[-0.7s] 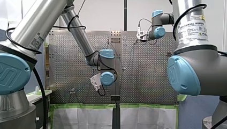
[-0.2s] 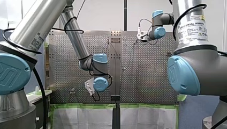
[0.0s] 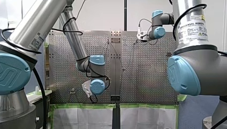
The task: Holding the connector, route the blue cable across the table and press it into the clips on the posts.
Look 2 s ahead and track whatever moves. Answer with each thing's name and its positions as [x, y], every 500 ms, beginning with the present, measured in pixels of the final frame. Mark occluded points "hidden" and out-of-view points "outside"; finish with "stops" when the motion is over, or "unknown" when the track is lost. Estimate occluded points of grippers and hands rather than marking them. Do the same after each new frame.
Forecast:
robot's left gripper: [103, 77] [99, 80] stops

